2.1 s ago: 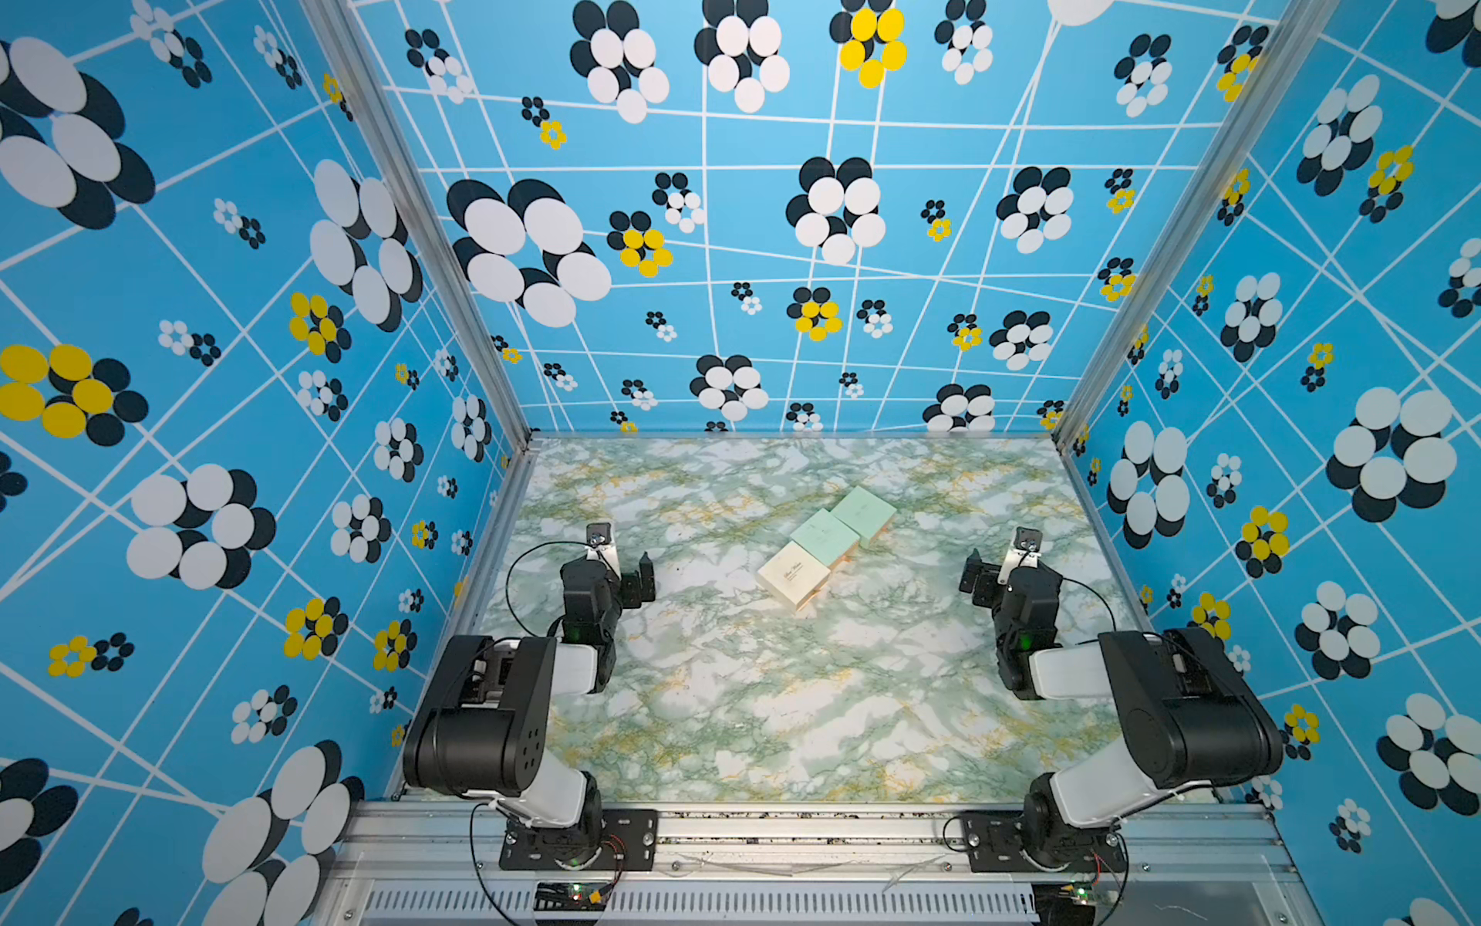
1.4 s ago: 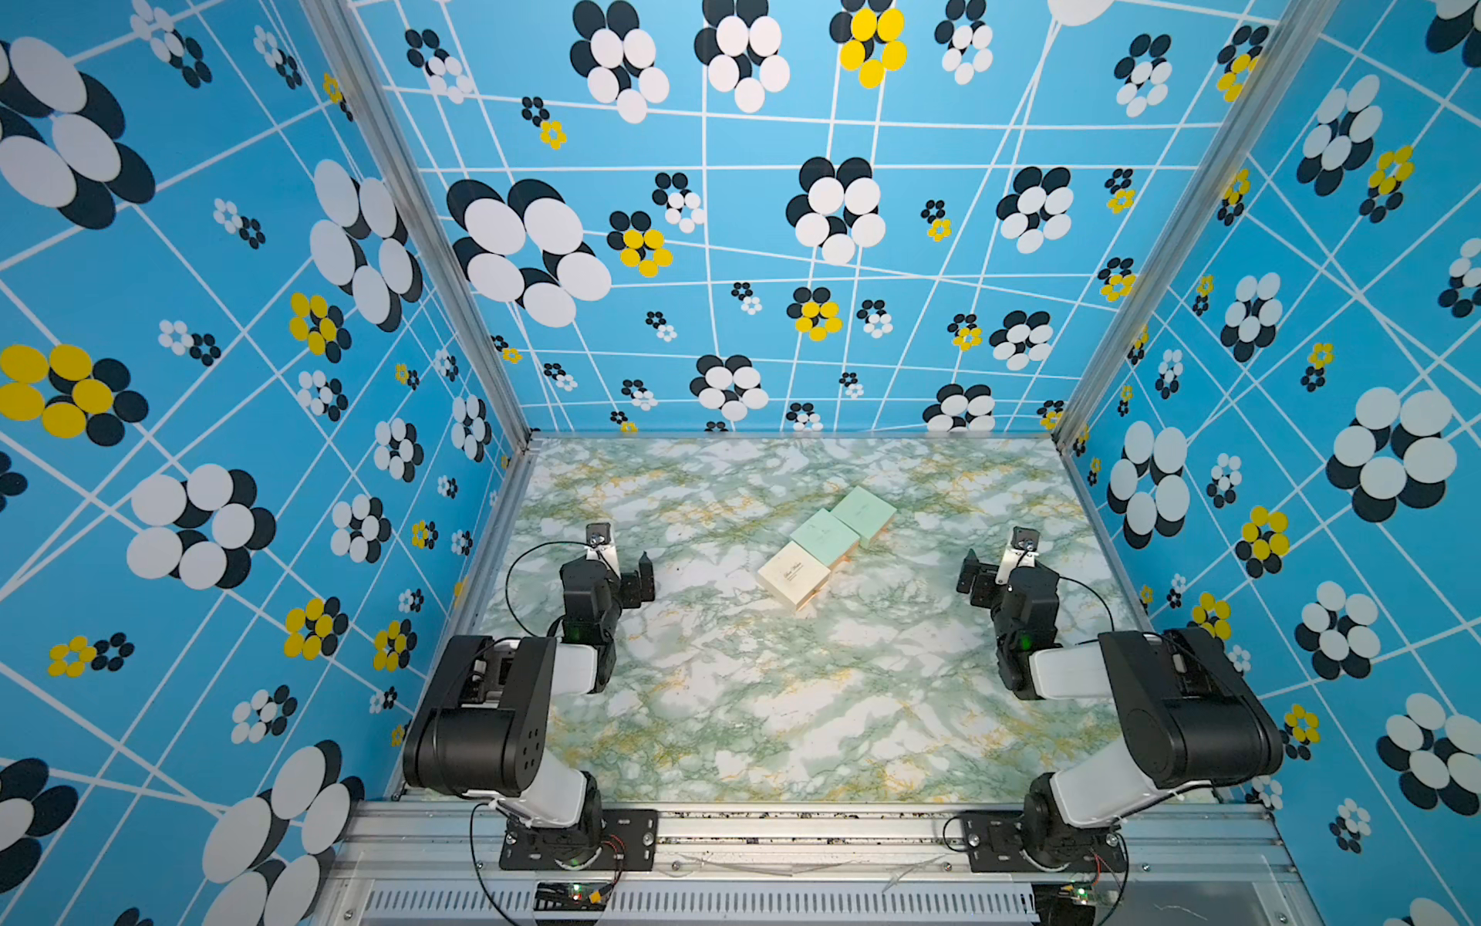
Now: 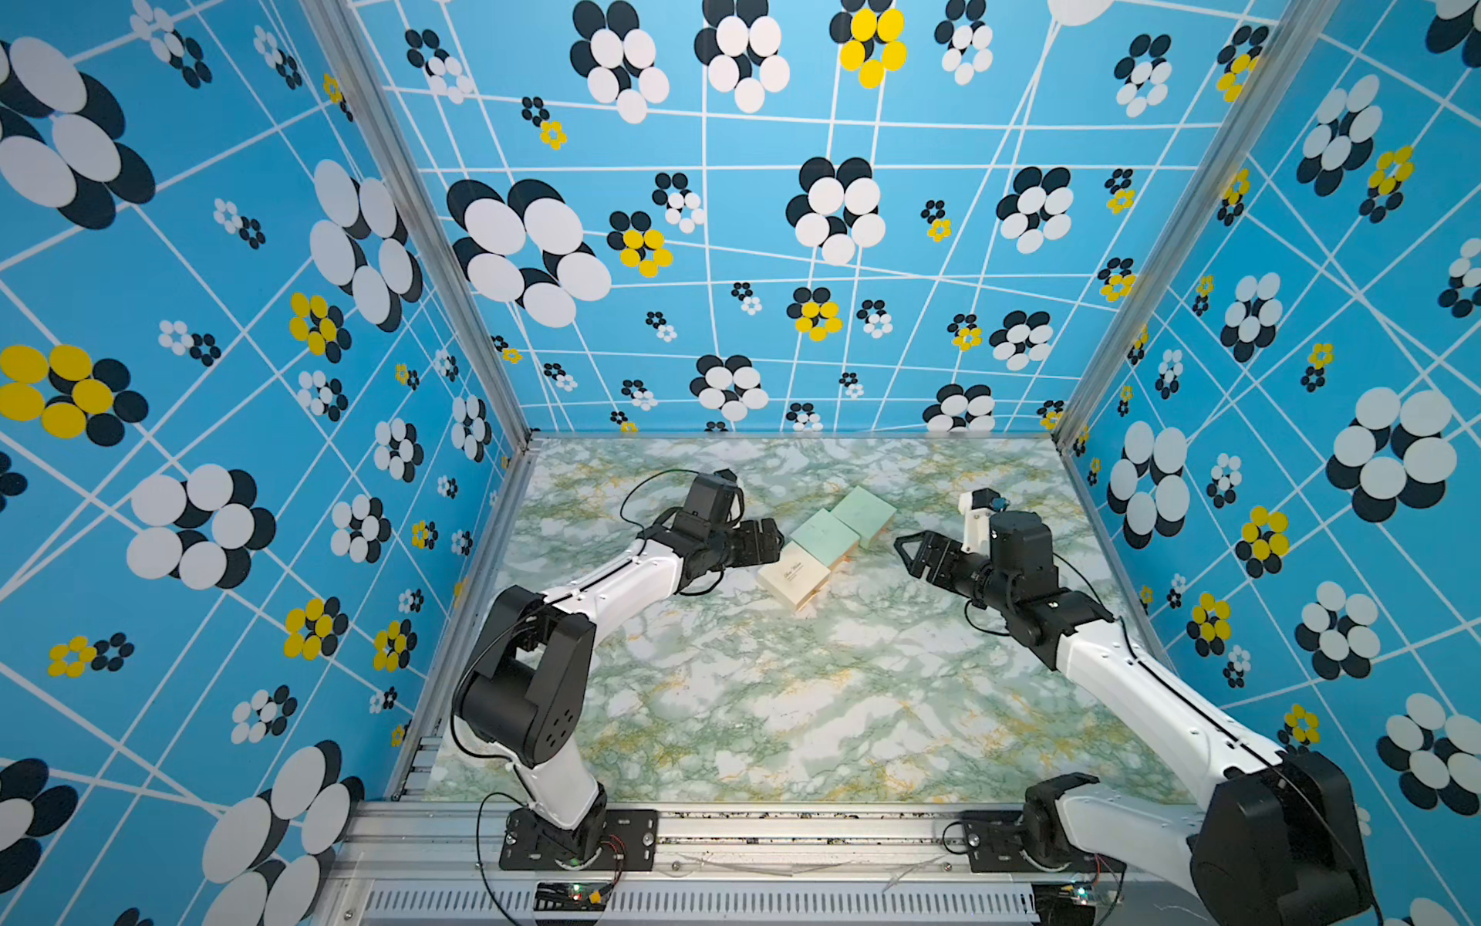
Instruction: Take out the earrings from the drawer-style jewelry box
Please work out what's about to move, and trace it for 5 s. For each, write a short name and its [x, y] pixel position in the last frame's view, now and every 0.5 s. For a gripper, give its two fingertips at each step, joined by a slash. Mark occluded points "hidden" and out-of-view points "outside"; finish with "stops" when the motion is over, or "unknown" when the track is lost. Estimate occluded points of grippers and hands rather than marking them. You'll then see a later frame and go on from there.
cream drawer-style jewelry box: [794, 574] [794, 574] [794, 574] [794, 574] [794, 574] [794, 574] [794, 574] [789, 604] [781, 627] stops
robot's left gripper: [738, 546]/[782, 539] [744, 550]/[771, 546] [754, 544]/[774, 542] [767, 545]/[781, 544] [774, 546]/[789, 544] [774, 547]/[790, 545] [777, 551]/[793, 550] [774, 576]/[790, 575] [756, 608]/[774, 605] [768, 598]/[780, 597] [779, 630]/[779, 630]
robot's right gripper: [898, 541]/[934, 555] [852, 570]/[882, 583] [838, 571]/[863, 585] [837, 571]/[861, 585] [824, 554]/[848, 567] [816, 551]/[839, 563] [810, 553]/[831, 564] [800, 572]/[819, 583] [812, 585]/[834, 592] [835, 612]/[851, 618] [819, 642]/[831, 648]

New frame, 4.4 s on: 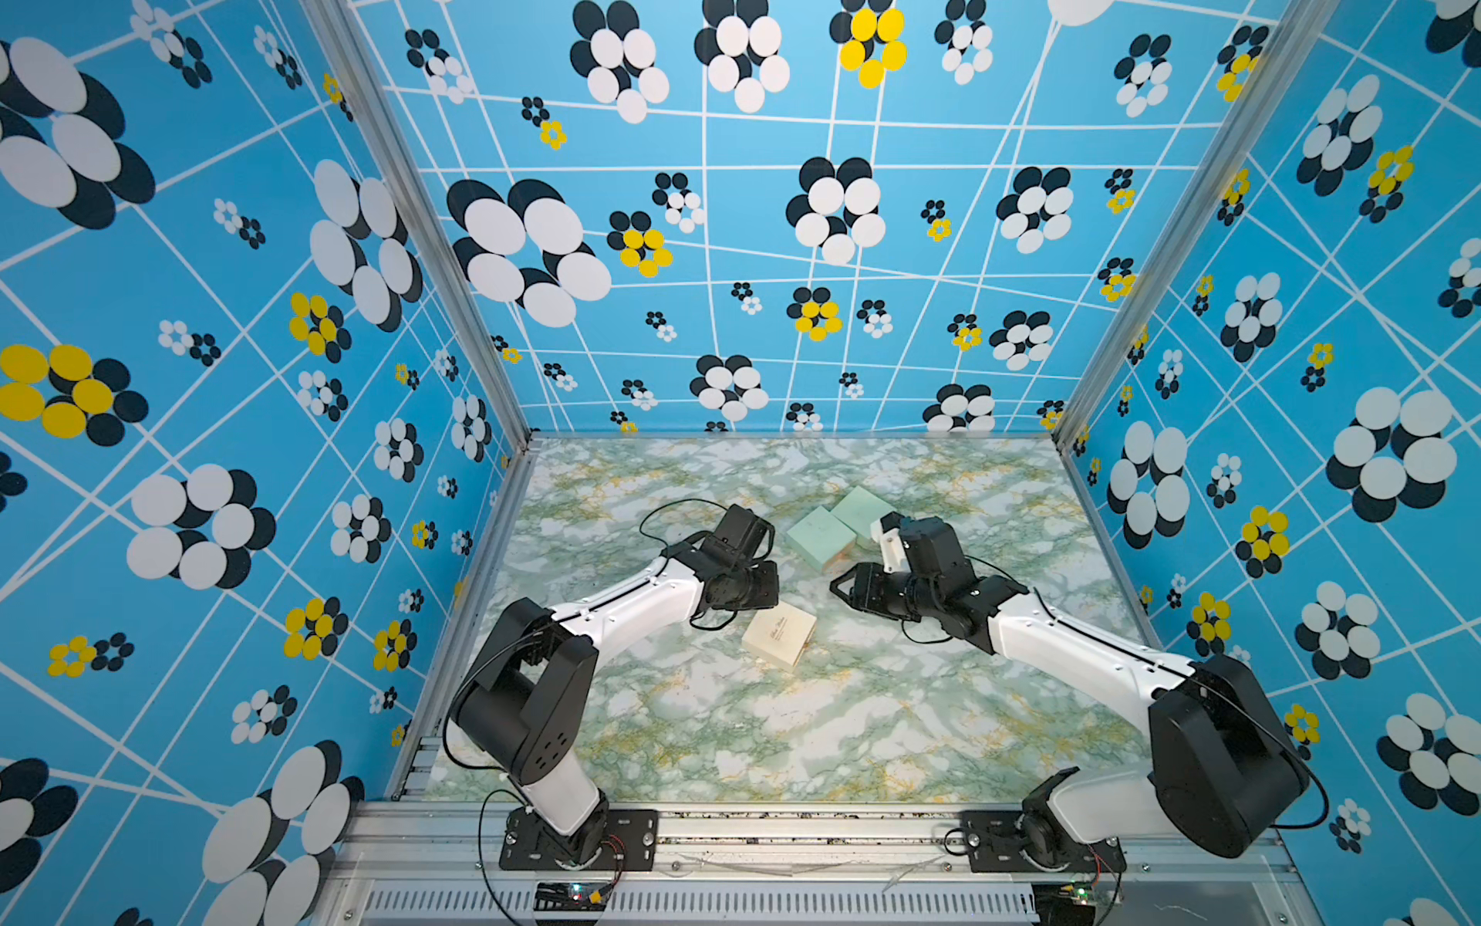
robot's left gripper: [760, 593]/[776, 592] [781, 627]/[781, 627] stops
robot's right gripper: [832, 586]/[850, 592] [819, 637]/[832, 643] [817, 641]/[828, 647] [814, 637]/[823, 642] [813, 637]/[821, 642] [809, 640]/[817, 645] [809, 641]/[813, 643] [808, 642]/[812, 645] [808, 642]/[810, 644] [808, 643]/[808, 643] [820, 645]/[821, 645]

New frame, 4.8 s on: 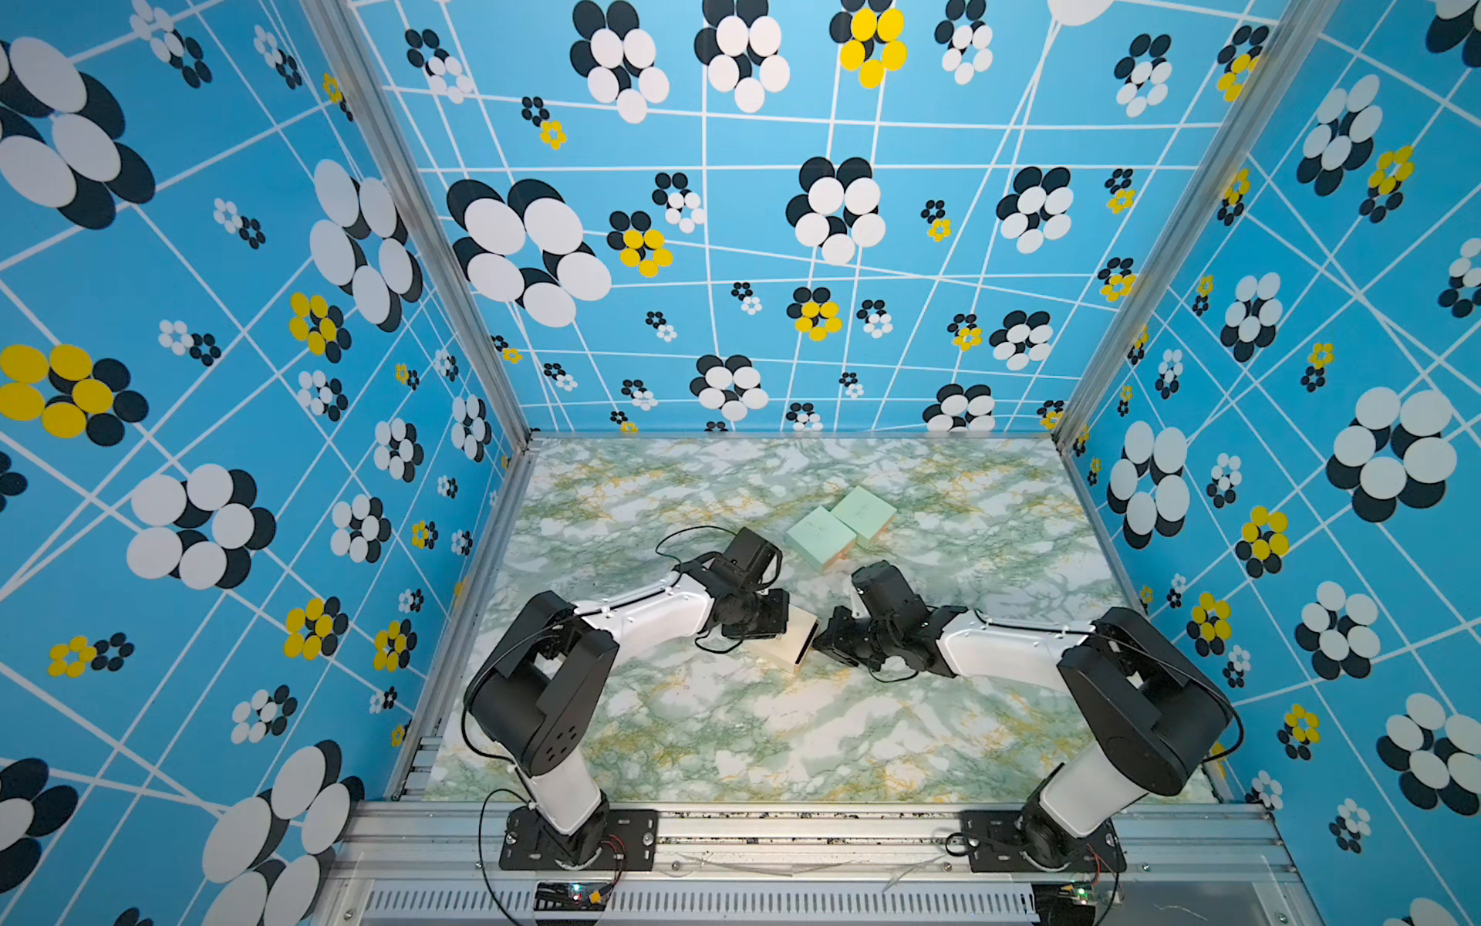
robot's right gripper: [814, 645]/[815, 645] [836, 646]/[836, 647] [832, 646]/[836, 648] [826, 650]/[832, 652] [822, 647]/[829, 651] [822, 648]/[827, 651] [822, 647]/[823, 648] [823, 647]/[823, 647] [831, 649]/[831, 649] [842, 652]/[843, 652] [854, 657]/[855, 657]

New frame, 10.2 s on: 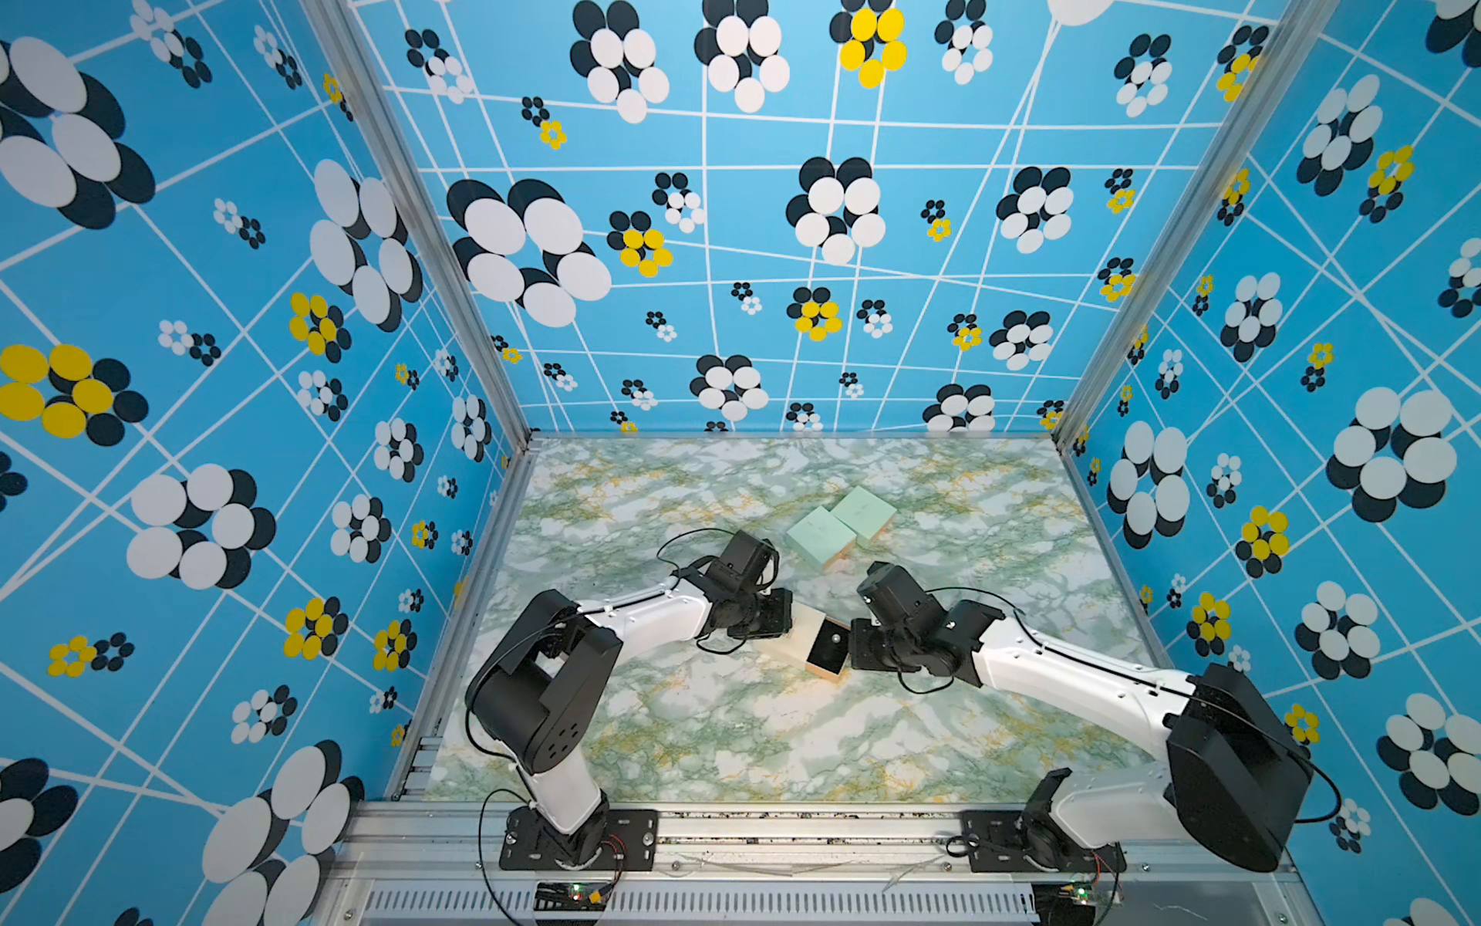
robot's right gripper: [850, 648]/[856, 648] [865, 671]/[871, 671] [861, 669]/[870, 670] [859, 674]/[875, 675] [840, 637]/[857, 637] [831, 643]/[844, 642] [830, 644]/[842, 643] [831, 642]/[842, 641] stops

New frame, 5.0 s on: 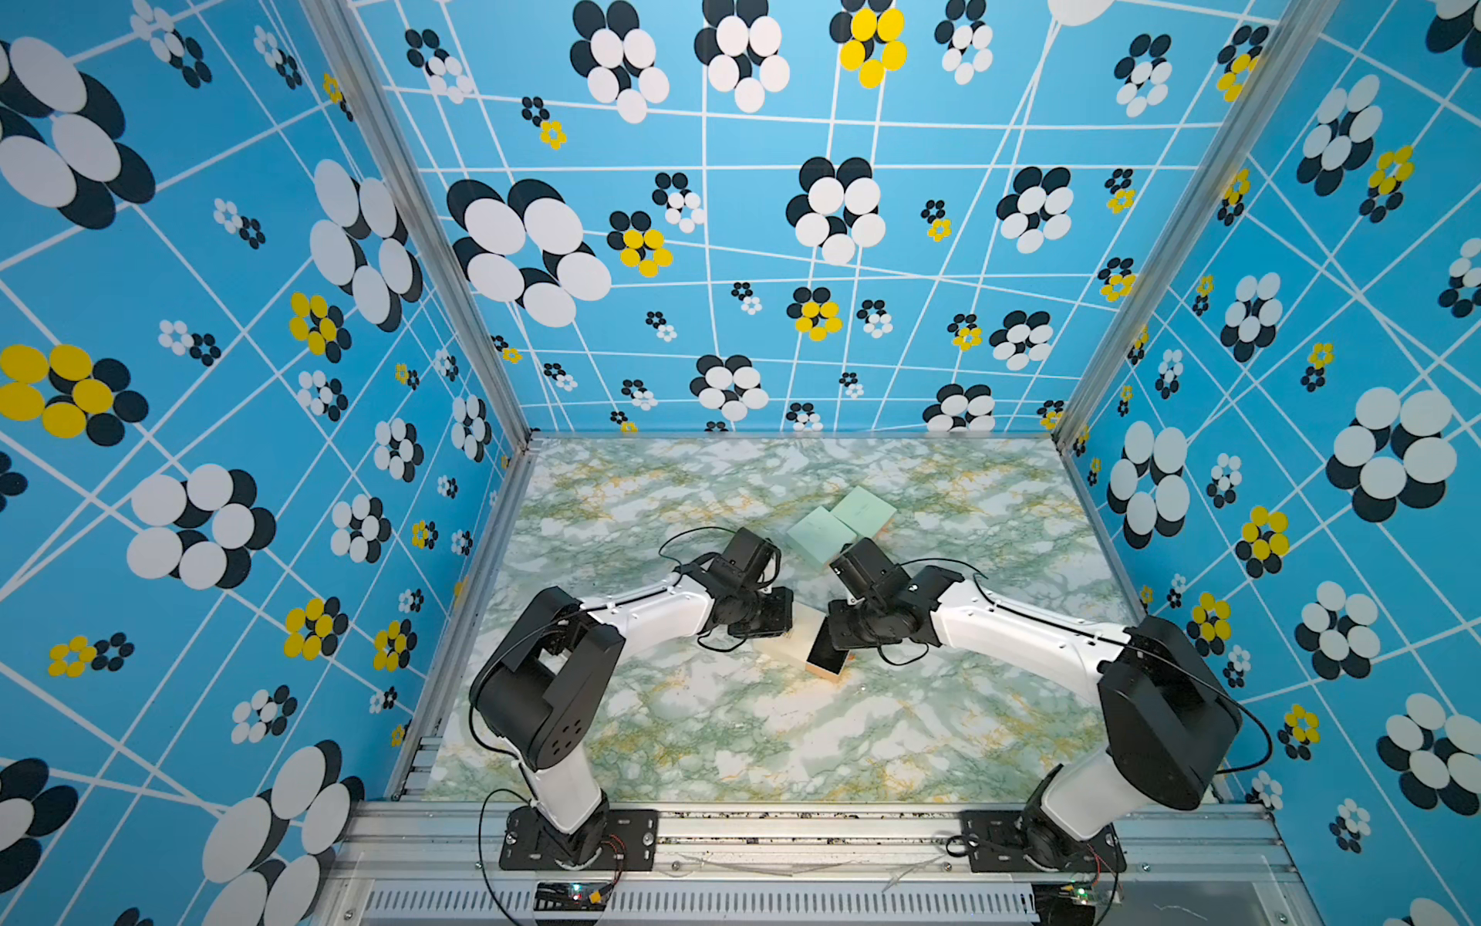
robot's left gripper: [789, 625]/[789, 625] [790, 625]/[790, 625] [790, 625]/[790, 625] [790, 625]/[790, 625] [790, 624]/[790, 624] [790, 623]/[790, 623] [791, 623]/[791, 623] [773, 595]/[773, 595] [746, 604]/[746, 604] [752, 605]/[752, 605] [762, 613]/[762, 613]
robot's right gripper: [837, 632]/[843, 631] [850, 639]/[856, 639] [880, 670]/[886, 670] [872, 668]/[878, 669] [870, 661]/[875, 662] [867, 667]/[880, 669] [871, 666]/[888, 670] [873, 650]/[886, 652] [874, 655]/[878, 655] [858, 648]/[861, 648] [844, 644]/[847, 645]

